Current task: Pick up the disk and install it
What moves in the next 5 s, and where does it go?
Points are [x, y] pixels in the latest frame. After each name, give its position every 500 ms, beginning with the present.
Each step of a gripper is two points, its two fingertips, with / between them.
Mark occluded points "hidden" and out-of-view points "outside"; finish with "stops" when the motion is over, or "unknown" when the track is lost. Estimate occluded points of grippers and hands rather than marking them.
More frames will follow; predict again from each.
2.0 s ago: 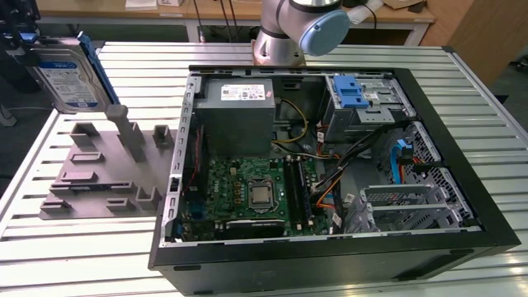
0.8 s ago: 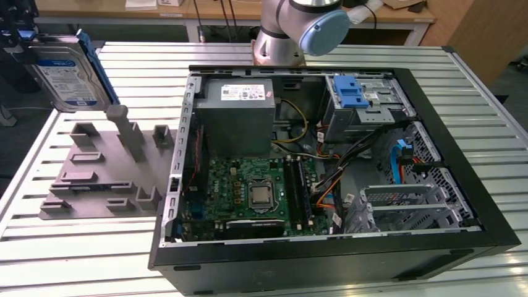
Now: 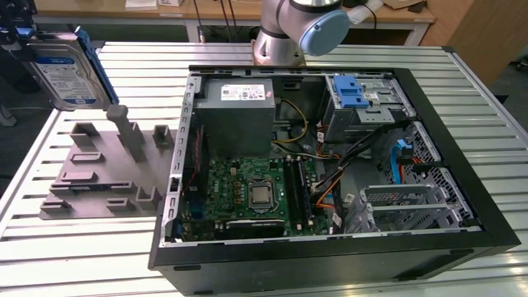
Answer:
hard disk in blue caddy: [69, 69] [68, 68] [67, 67] [67, 66] [66, 64] [65, 63] [64, 62] [63, 61] [62, 58] [61, 56] [60, 53]
gripper: [42, 54]/[34, 65] [41, 53]/[33, 63] [40, 51]/[32, 62] [39, 50]/[30, 60] [37, 48]/[29, 58] [36, 47]/[28, 57] [36, 45]/[28, 56] [35, 44]/[26, 54] [33, 41]/[24, 51] [31, 38]/[22, 49] [29, 36]/[21, 46]

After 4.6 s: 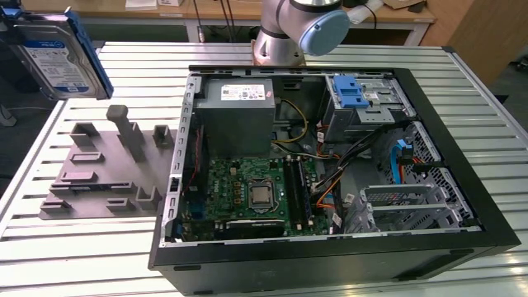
hard disk in blue caddy: [61, 55] [59, 53] [58, 50] [57, 48] [56, 46] [55, 44] [54, 42] [53, 40] [52, 37] [51, 35] [50, 33]
gripper: [31, 38]/[22, 48] [29, 35]/[20, 46] [27, 32]/[18, 43] [25, 30]/[16, 40] [24, 27]/[14, 37] [22, 25]/[13, 35] [20, 22]/[11, 32] [19, 20]/[9, 30] [17, 17]/[7, 27] [15, 15]/[5, 25] [14, 12]/[4, 22]

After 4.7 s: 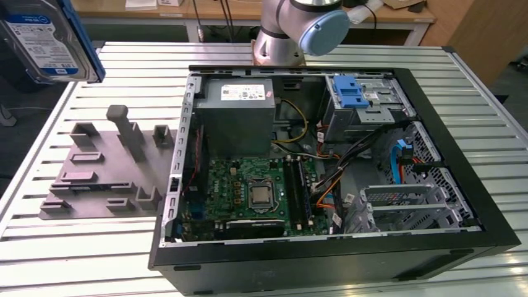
hard disk in blue caddy: [50, 34] [50, 32] [49, 31] [48, 29] [47, 28] [47, 25] [46, 23] [44, 21] [44, 18] stops
gripper: [15, 14]/[5, 24] [13, 11]/[3, 21] [12, 10]/[2, 20] [11, 8]/[0, 18] [9, 6]/outside [8, 4]/outside [6, 1]/outside outside outside stops

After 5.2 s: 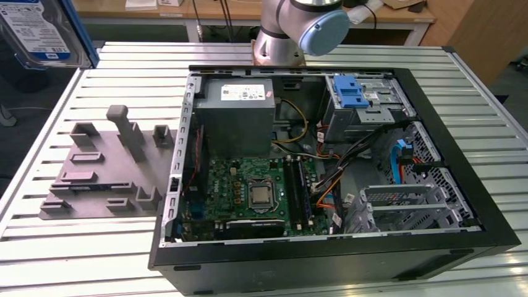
hard disk in blue caddy: [43, 17] [44, 17] [46, 17] [47, 17] [48, 17] [49, 17] [50, 17] [51, 17] stops
gripper: outside outside outside outside outside outside outside/[0, 2] outside/[2, 2] stops

